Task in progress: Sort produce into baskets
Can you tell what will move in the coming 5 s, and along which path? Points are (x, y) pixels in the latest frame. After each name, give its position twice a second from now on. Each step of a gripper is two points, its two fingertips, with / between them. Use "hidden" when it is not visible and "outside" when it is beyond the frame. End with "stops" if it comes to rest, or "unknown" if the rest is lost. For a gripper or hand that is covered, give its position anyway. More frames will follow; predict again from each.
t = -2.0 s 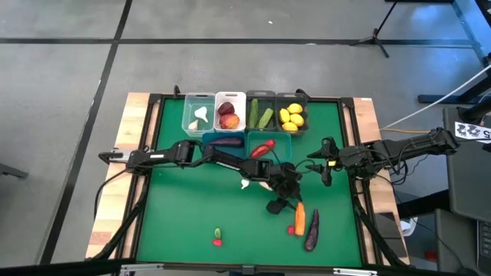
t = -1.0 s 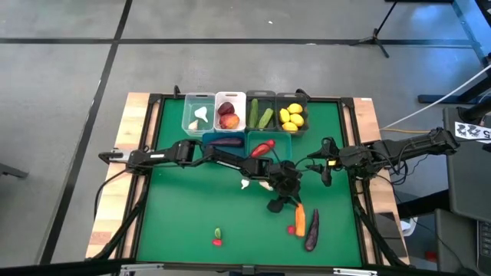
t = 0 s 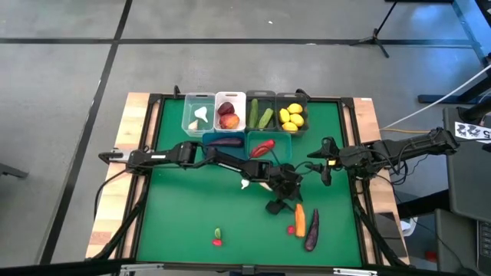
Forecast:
orange carrot: (300, 219) (300, 219) (301, 221) (305, 219) (308, 210) (285, 193) (270, 153) (265, 142) (268, 146) (270, 156) (270, 156)
robot's left gripper: (302, 202)/(295, 212) (302, 203)/(295, 213) (300, 206)/(297, 211) (299, 206)/(298, 207) (298, 199)/(298, 199) (277, 181)/(277, 182) (256, 137)/(256, 138) (255, 141)/(255, 141) (254, 141)/(257, 144) (261, 156)/(263, 167) (262, 196)/(259, 210)
robot's right gripper: (305, 166)/(307, 157) (305, 165)/(307, 156) (305, 165)/(307, 156) (305, 165)/(307, 156) (305, 166)/(307, 156) (306, 166)/(307, 157) (306, 166)/(308, 157) (306, 166)/(308, 157) (306, 165)/(308, 156) (306, 165)/(308, 156) (306, 176)/(305, 167)

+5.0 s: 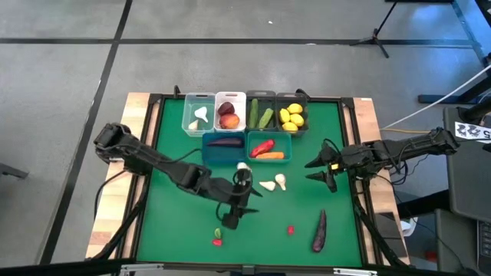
dark purple eggplant: (320, 232) (320, 232) (320, 232) (320, 232) (320, 232) (304, 211) (292, 193) (285, 182) (283, 179) stops
white garlic bulb: (281, 181) (281, 181) (281, 181) (281, 181) (281, 181) (281, 181) (278, 177) (273, 170) stops
robot's left gripper: (262, 196)/(259, 210) (264, 204)/(259, 218) (261, 212)/(256, 226) (260, 214)/(255, 227) (260, 215)/(254, 229) (260, 214)/(255, 228) (259, 197)/(258, 211) (267, 168)/(272, 180) (280, 176)/(284, 187) (276, 177)/(281, 187) (275, 176)/(280, 186)
robot's right gripper: (306, 176)/(305, 167) (298, 190)/(296, 181) (307, 225)/(302, 216) (309, 240)/(306, 230) (321, 255)/(319, 247) (312, 240)/(313, 233) (288, 213)/(289, 205) (288, 205)/(288, 196) (294, 186)/(295, 175) stops

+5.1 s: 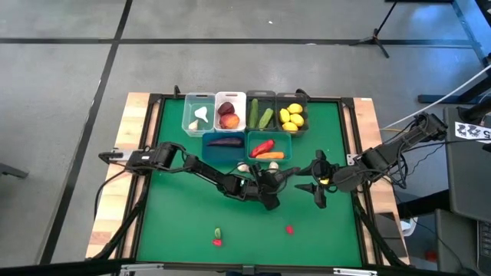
dark purple eggplant: (282, 177) (258, 167) (234, 157) (214, 150) (212, 151) (218, 152) (223, 153) stops
robot's left gripper: (275, 176)/(280, 185) (276, 178)/(280, 186) (253, 161)/(256, 170) (215, 147)/(218, 156) (214, 150)/(216, 158) (213, 142)/(217, 154) (221, 135)/(224, 150) (220, 182)/(218, 197) (224, 219)/(222, 234) (218, 223)/(217, 240) (218, 223)/(217, 238)
robot's right gripper: (295, 186)/(296, 175) (295, 187)/(296, 176) (298, 186)/(299, 175) (298, 186)/(299, 175) (298, 186)/(299, 175) (298, 186)/(299, 175) (298, 189)/(298, 177) (299, 206)/(296, 193) (292, 209)/(290, 197) stops

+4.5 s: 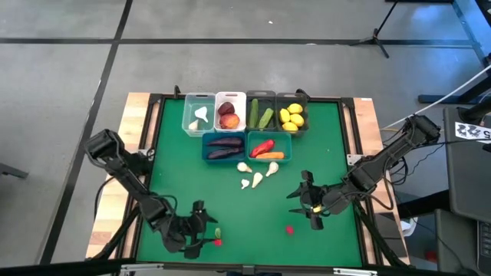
small green vegetable: (218, 233) (218, 230) (219, 227) (220, 224) (221, 221) (228, 202) (233, 175) (244, 150) (249, 148) (254, 147) (256, 149)
robot's left gripper: (218, 223)/(217, 240) (218, 223)/(217, 238) (222, 218)/(220, 232) (222, 219)/(221, 229) (224, 218)/(224, 224) (232, 203)/(232, 209) (236, 171)/(237, 177) (249, 145)/(250, 150) (256, 134)/(258, 138) (264, 140)/(265, 144) (262, 145)/(263, 150)
robot's right gripper: (289, 211)/(287, 199) (289, 211)/(287, 199) (289, 211)/(287, 199) (289, 211)/(287, 199) (289, 211)/(287, 199) (289, 208)/(288, 196) (289, 197)/(290, 185) (289, 188)/(292, 176) (288, 179)/(291, 168) stops

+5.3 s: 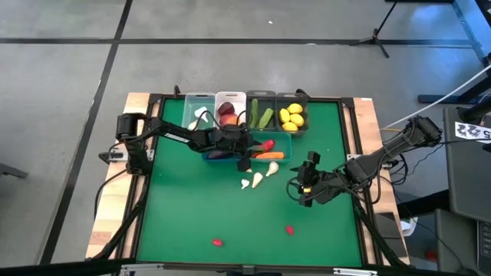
small red tapered produce: (217, 242) (217, 242) (217, 242) (217, 242) (215, 239) (214, 237) (218, 233) (234, 204) (252, 166) (260, 146) (265, 151)
robot's left gripper: (262, 146)/(263, 152) (248, 174)/(245, 186) (225, 222)/(222, 236) (221, 232)/(220, 247) (218, 234)/(217, 247) (218, 234)/(218, 244) (218, 236)/(218, 241) (237, 206)/(237, 210) (259, 163)/(259, 167) (264, 140)/(265, 144) (265, 140)/(266, 147)

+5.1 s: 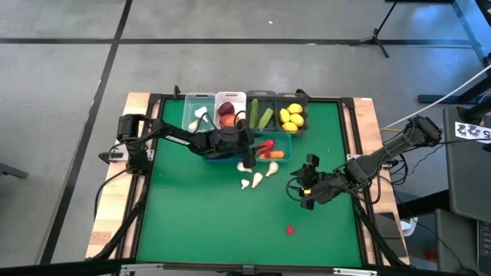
robot's left gripper: (264, 137)/(266, 147) (268, 179)/(265, 192) (287, 196)/(282, 208) (289, 210)/(283, 221) (291, 221)/(283, 230) (294, 223)/(286, 231) (296, 222)/(289, 230) (299, 220)/(292, 229) (294, 229)/(286, 238) (293, 230)/(286, 239) (295, 231)/(292, 237)
robot's right gripper: (289, 186)/(291, 175) (288, 188)/(290, 176) (287, 195)/(287, 182) (299, 175)/(298, 159) (326, 153)/(324, 137) (322, 160)/(319, 144) (322, 161)/(319, 145) (321, 163)/(318, 147) (315, 167)/(312, 152) (310, 170)/(308, 155) (310, 170)/(308, 155)

